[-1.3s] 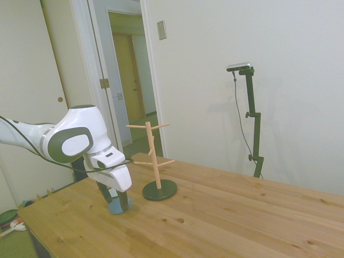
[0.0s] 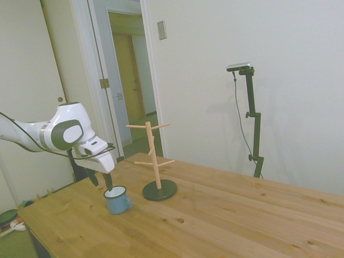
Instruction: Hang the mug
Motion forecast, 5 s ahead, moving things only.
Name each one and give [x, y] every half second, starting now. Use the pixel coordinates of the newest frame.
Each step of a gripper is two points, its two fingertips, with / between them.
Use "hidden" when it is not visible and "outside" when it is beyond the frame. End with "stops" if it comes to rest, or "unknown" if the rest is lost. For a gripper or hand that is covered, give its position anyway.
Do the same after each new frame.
blue mug: [117, 200] [117, 200] [117, 200] [117, 200] [117, 200] [119, 200] [119, 195] [117, 175] [125, 160] [133, 155] [140, 153]
gripper: [110, 188]/[97, 184] [112, 189]/[100, 185] [114, 192]/[102, 188] [116, 195]/[104, 191] [114, 194]/[107, 192] [114, 195]/[112, 194] [112, 196]/[112, 196] [107, 174]/[107, 174] [114, 158]/[114, 158] [123, 155]/[123, 155] [128, 153]/[128, 153]

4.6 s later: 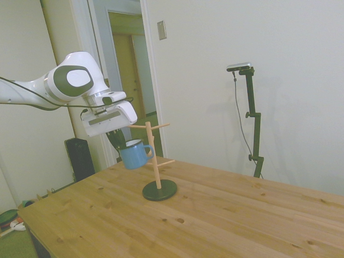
blue mug: [135, 154] [141, 153] [143, 152] [142, 152] [140, 152] [138, 153] [140, 154] [142, 155] [146, 157] [152, 160] [159, 163]
gripper: [124, 154]/[124, 154] [129, 153]/[129, 153] [132, 152]/[132, 152] [131, 152]/[131, 152] [131, 151]/[131, 151] [128, 153]/[128, 153] [129, 153]/[129, 153] [131, 154]/[131, 154] [134, 155]/[134, 155] stops

